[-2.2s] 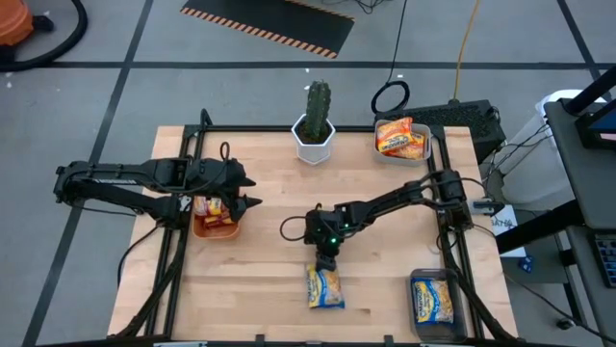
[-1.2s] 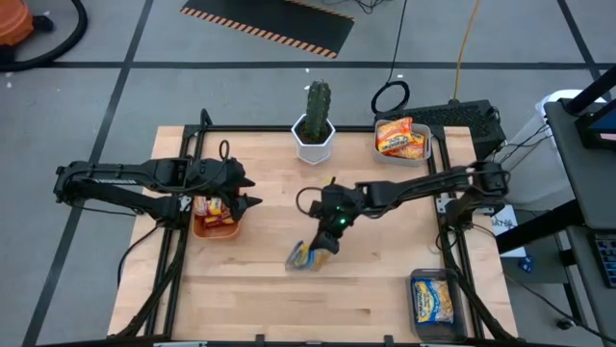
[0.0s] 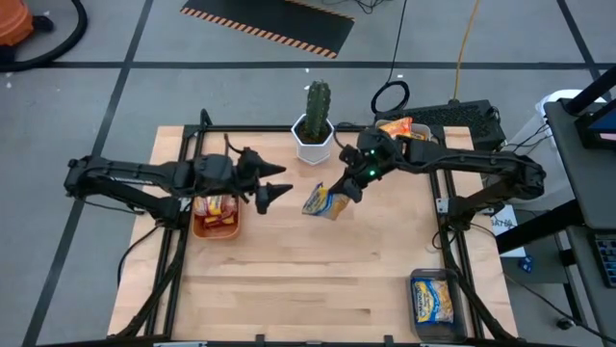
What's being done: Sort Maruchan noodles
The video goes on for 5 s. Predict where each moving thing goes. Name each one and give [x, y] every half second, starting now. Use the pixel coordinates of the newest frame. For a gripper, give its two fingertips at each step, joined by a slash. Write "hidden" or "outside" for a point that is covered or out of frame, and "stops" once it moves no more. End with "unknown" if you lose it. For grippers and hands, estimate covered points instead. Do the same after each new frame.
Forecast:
blue Maruchan noodle packet: [326, 201] [336, 186] [345, 170] [350, 168] [341, 190] stops
robot's left gripper: [286, 169]/[292, 186] [293, 162]/[301, 178] [311, 161]/[318, 179] [318, 155]/[326, 171] [316, 148]/[325, 163] [317, 154]/[326, 168] [316, 159]/[325, 173] [314, 156]/[324, 170] [313, 158]/[323, 171] [312, 158]/[322, 171] [307, 166]/[318, 177]
robot's right gripper: [329, 192]/[329, 192] [339, 173]/[339, 173] [350, 156]/[350, 156] [358, 146]/[358, 146] [362, 141]/[362, 141] [354, 162]/[355, 161] [356, 188]/[360, 183] [362, 196]/[366, 187] [366, 195]/[369, 187] [358, 194]/[360, 187] [355, 190]/[355, 190]

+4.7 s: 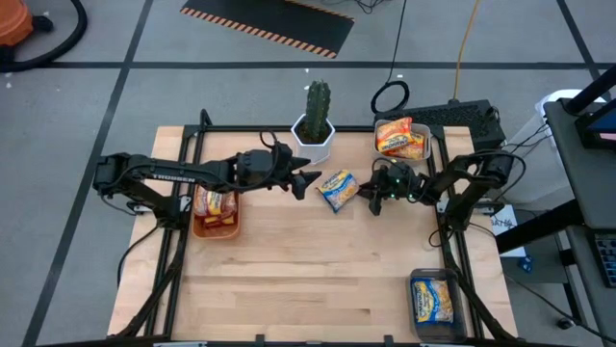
robot's left gripper: [311, 160]/[321, 172] [307, 166]/[318, 178] [308, 165]/[318, 179] [311, 162]/[319, 181] [311, 159]/[319, 183] [323, 170]/[328, 193] [329, 178]/[330, 196] [329, 185]/[329, 194] [329, 188]/[329, 196] [334, 178]/[336, 186] [334, 176]/[336, 185]
robot's right gripper: [357, 193]/[358, 188] [354, 186]/[354, 186] [357, 180]/[357, 180] [349, 175]/[349, 175] [345, 168]/[345, 168] [343, 178]/[343, 178] [343, 182]/[343, 182] [343, 183]/[343, 183] [350, 167]/[350, 165] [366, 160]/[365, 155] [351, 173]/[353, 160]

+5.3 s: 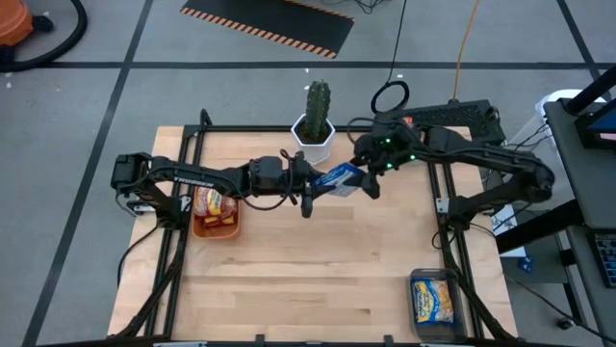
blue Maruchan noodle packet: [342, 179] [341, 178] [352, 198] [367, 222] [398, 243] [428, 254] [436, 272] [441, 282] [443, 290] [439, 300] [435, 309]
robot's left gripper: [333, 178]/[335, 186] [333, 177]/[335, 187] [309, 171]/[313, 189] [291, 162]/[295, 179] [294, 164]/[298, 179] [299, 171]/[306, 183] [298, 181]/[307, 193] [297, 185]/[306, 197] [296, 191]/[305, 203] stops
robot's right gripper: [344, 183]/[346, 168] [345, 180]/[345, 174] [354, 182]/[356, 177] [366, 212]/[368, 208] [398, 244]/[401, 240] [434, 255]/[435, 249] [447, 269]/[449, 261] [454, 283]/[454, 275] [448, 277]/[449, 269] [442, 280]/[443, 272] [442, 313]/[441, 292]

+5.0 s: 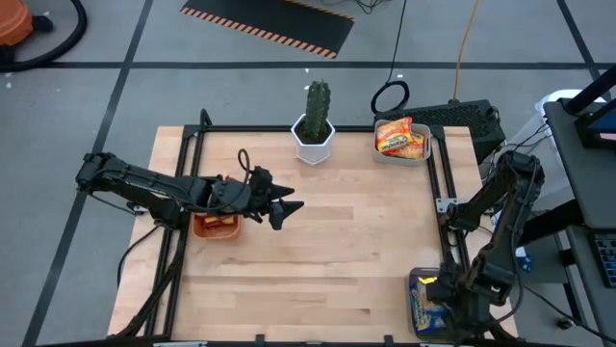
robot's left gripper: [295, 190]/[304, 203] [295, 190]/[304, 204] [299, 190]/[304, 206] [295, 179]/[297, 185] [298, 159]/[298, 165] [280, 147]/[281, 148] [278, 140]/[278, 140] [280, 155]/[280, 156] [264, 166]/[264, 167] [248, 174]/[248, 175] [246, 184]/[246, 184]
robot's right gripper: [443, 316]/[442, 295] outside/[441, 330] [414, 297]/[409, 286] [392, 242]/[392, 242] [388, 212]/[388, 212] [388, 202]/[388, 202] [397, 208]/[397, 208] [395, 220]/[395, 220] [389, 221]/[389, 221] [386, 214]/[386, 214] [385, 208]/[385, 208]

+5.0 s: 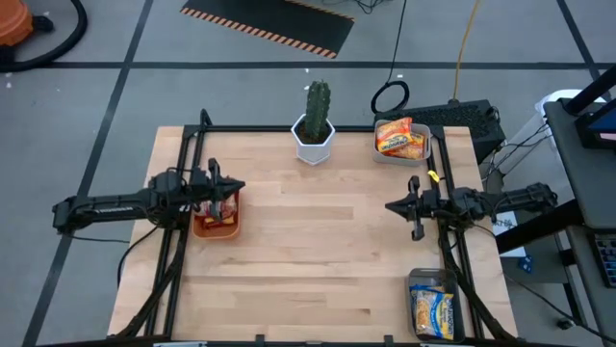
robot's left gripper: [246, 184]/[246, 184] [244, 180]/[244, 180] [246, 182]/[246, 182] [246, 182]/[246, 182] [246, 182]/[246, 182] [247, 188]/[247, 188] [241, 189]/[241, 189] [240, 198]/[240, 198] [242, 203]/[242, 203] stops

